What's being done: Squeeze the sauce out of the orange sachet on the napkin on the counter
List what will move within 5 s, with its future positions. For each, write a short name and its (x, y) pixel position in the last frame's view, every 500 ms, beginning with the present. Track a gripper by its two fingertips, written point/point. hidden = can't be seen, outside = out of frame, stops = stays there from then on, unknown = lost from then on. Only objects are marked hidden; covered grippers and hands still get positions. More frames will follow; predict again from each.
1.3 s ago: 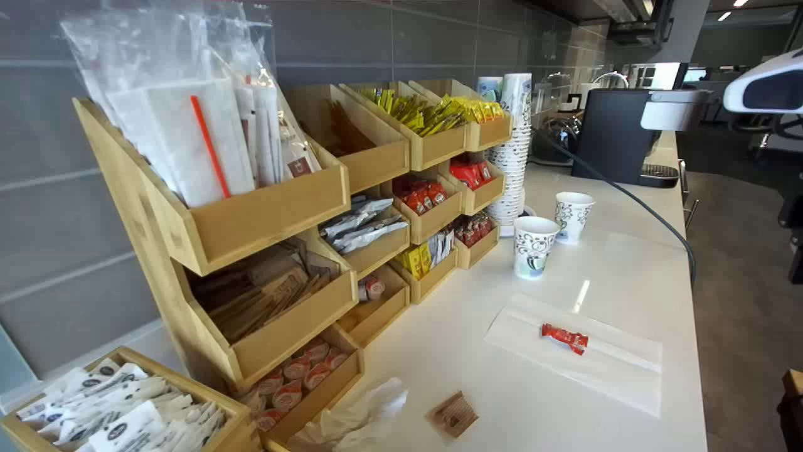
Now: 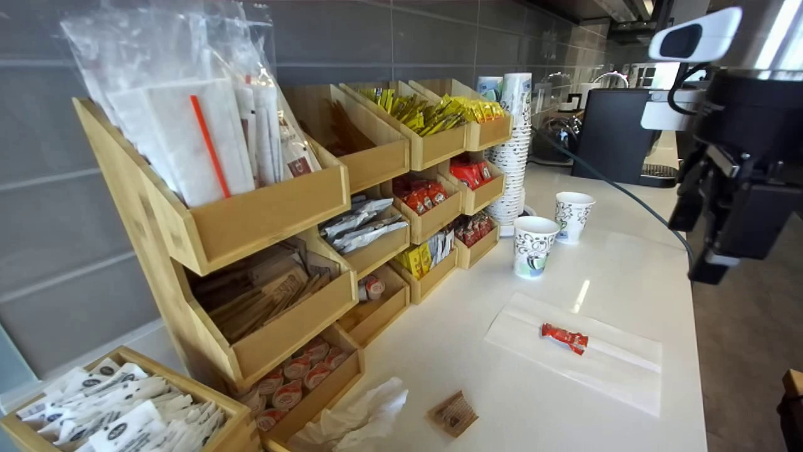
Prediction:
gripper: (681, 231)/(701, 278) (618, 241)/(616, 276) (609, 254)/(605, 290) (609, 261)/(601, 295) (597, 278)/(583, 307) (580, 299)/(572, 312) (571, 314)/(571, 315) (570, 319)/(570, 320) (566, 326)/(566, 326) (561, 328)/(560, 329) (554, 332)/(554, 332)

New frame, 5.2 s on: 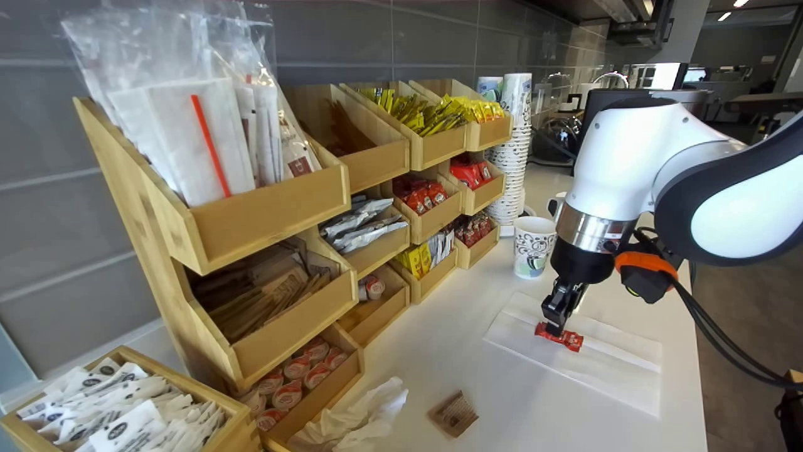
gripper: (553, 332)/(553, 332) (552, 333)/(552, 333) (552, 332)/(552, 332) (551, 331)/(551, 331) (544, 323)/(544, 324) (538, 318)/(537, 318) (540, 307)/(527, 320) (561, 275)/(538, 299) (579, 254)/(561, 279) (602, 243)/(586, 267) (606, 238)/(591, 262)

